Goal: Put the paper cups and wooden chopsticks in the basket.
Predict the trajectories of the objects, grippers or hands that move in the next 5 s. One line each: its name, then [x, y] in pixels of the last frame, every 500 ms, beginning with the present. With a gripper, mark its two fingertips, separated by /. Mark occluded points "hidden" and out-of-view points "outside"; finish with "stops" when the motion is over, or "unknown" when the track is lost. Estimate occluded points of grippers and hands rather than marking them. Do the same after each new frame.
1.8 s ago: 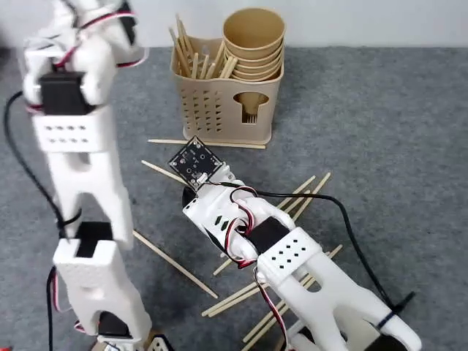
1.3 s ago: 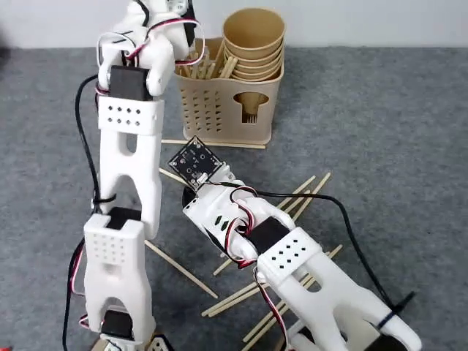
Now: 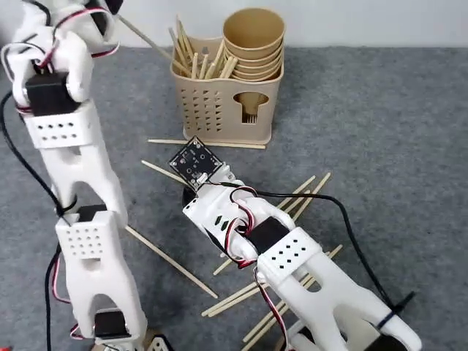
wooden chopstick: [166, 257] [166, 257] [166, 257] [166, 257] [166, 257] [166, 257] [159, 231] [152, 204] [146, 177] hidden [171, 5]
left gripper: [117, 3]/[94, 16] [66, 18]/[39, 38] [56, 81]/[26, 104] [113, 163]/[84, 189] [127, 181]/[105, 222] [148, 218]/[122, 253] [142, 196]/[122, 222] [135, 175]/[123, 191] [129, 154]/[123, 159] [89, 39]/[83, 43] [160, 2]/[153, 5]
right gripper: [187, 192]/[203, 186] [187, 192]/[203, 186] [188, 191]/[204, 185] [192, 190]/[209, 184] [197, 198]/[213, 191] [201, 195]/[217, 189] stops

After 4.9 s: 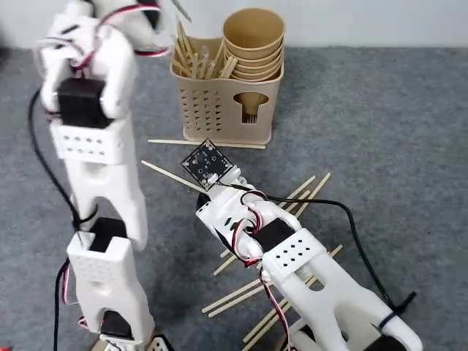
wooden chopstick: [169, 57] [169, 57] hidden hidden [178, 72] stops
wooden chopstick: [168, 1] [183, 20] [190, 44] [199, 57] [208, 68] stops
wooden chopstick: [262, 233] [262, 233] [262, 233] [262, 233] [262, 233] [262, 233] [262, 233] [262, 233] [260, 231] [255, 226] [254, 226]
wooden chopstick: [293, 221] [293, 221] [293, 221] [293, 221] [293, 221] [293, 221] [293, 221] [293, 218] [290, 213] [284, 205] [280, 204]
left gripper: [155, 1]/[148, 4] [181, 4]/[175, 7] [191, 28]/[184, 29] [140, 19]/[123, 24] [73, 3]/[45, 12] [35, 6]/[7, 26] outside outside outside outside outside
right gripper: [201, 195]/[217, 189] [201, 195]/[217, 189] [203, 193]/[219, 187] [229, 186]/[245, 180] [260, 176]/[278, 173] [276, 194]/[293, 194] [282, 214]/[298, 222] [274, 216]/[292, 224] [268, 215]/[285, 222] [265, 206]/[277, 212] [264, 205]/[272, 209]

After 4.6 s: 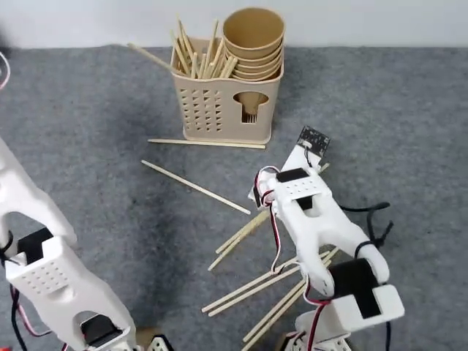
wooden chopstick: [178, 73] [178, 73] [178, 73] [178, 73] [178, 73] [178, 73] [178, 73] [178, 73] [192, 81] [203, 86] [203, 86]
wooden chopstick: [254, 225] [254, 227] [254, 224] [254, 217] [208, 128] [190, 82] [190, 66] [190, 50] [196, 65] [200, 76] [200, 76]
right gripper: [265, 205]/[275, 211] [264, 205]/[272, 209] [259, 199]/[266, 202] [252, 190]/[260, 190] [204, 110]/[212, 107] [182, 62]/[190, 59] [178, 37]/[186, 34] [173, 12]/[181, 10] [189, 5]/[202, 5] [206, 22]/[224, 22] [230, 105]/[249, 101]

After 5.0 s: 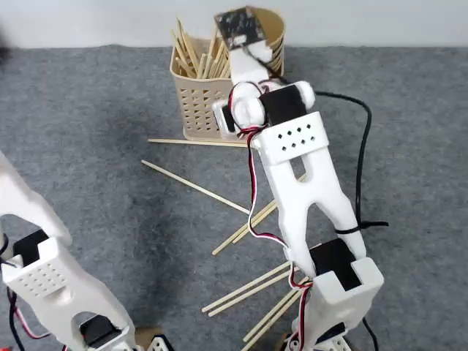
wooden chopstick: [260, 214] [260, 214] [260, 214] [260, 214] [259, 213] [258, 212] [257, 211] [257, 211] [255, 209] [256, 210] [256, 167]
wooden chopstick: [278, 204] [278, 204] [278, 204] [278, 204] [276, 202] [275, 200] [274, 200] [273, 199] [271, 197] [271, 196] [270, 151]
right gripper: [230, 105]/[249, 101] [242, 170]/[261, 171] [264, 193]/[283, 206] [266, 194]/[285, 205] [267, 199]/[281, 208] [265, 197]/[280, 205] [263, 196]/[280, 204] [261, 198]/[278, 205] [261, 193]/[276, 201] [264, 194]/[275, 200] [263, 150]/[273, 154]

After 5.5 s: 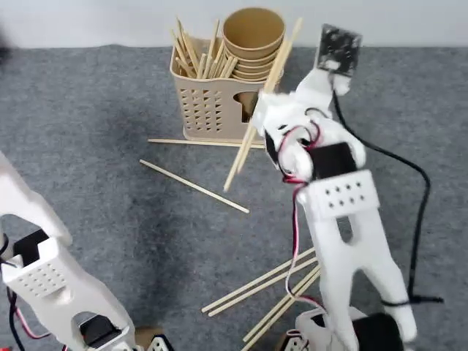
wooden chopstick: [255, 114] [224, 35] [208, 13] [205, 36] [205, 54] [208, 72] hidden [208, 75] stops
wooden chopstick: [269, 96] [229, 25] [211, 7] [206, 25] [202, 49] [205, 76] hidden [203, 85] stops
left gripper: outside outside outside outside outside outside outside outside outside [43, 182]/[16, 208] [63, 176]/[39, 199]
right gripper: [262, 94]/[271, 97] [224, 22]/[237, 22] [206, 0]/[217, 1] [201, 8]/[212, 8] [196, 27]/[212, 24] [191, 24]/[215, 19] [204, 56]/[226, 52] [227, 162]/[247, 155] [226, 229]/[241, 218] [224, 297]/[234, 280] [224, 287]/[236, 271]

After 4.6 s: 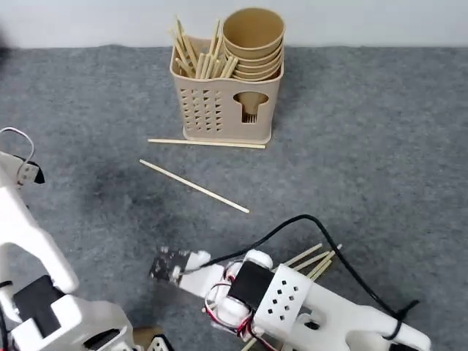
wooden chopstick: [262, 278] [262, 278] [262, 278] [262, 278] hidden hidden hidden hidden hidden [257, 261] [261, 245]
wooden chopstick: [292, 293] [292, 293] [292, 293] [292, 293] [292, 293] [292, 293] [292, 293] [292, 293] [292, 293] [292, 279] [292, 242]
wooden chopstick: [283, 309] [283, 309] [283, 309] [283, 309] [283, 309] [283, 309] [283, 309] [282, 310] [281, 310] [280, 298] [279, 268]
left gripper: [43, 182]/[16, 208] [68, 174]/[45, 197] [174, 174]/[136, 174] [227, 268]/[205, 244] [247, 290]/[226, 257] [267, 313]/[248, 269] [280, 326]/[260, 276] [281, 326]/[260, 276] [282, 326]/[259, 275] [282, 311]/[262, 267] [282, 273]/[269, 246]
right gripper: [224, 310]/[233, 292] [224, 281]/[237, 266] [339, 126]/[360, 126] outside outside outside outside outside outside outside outside

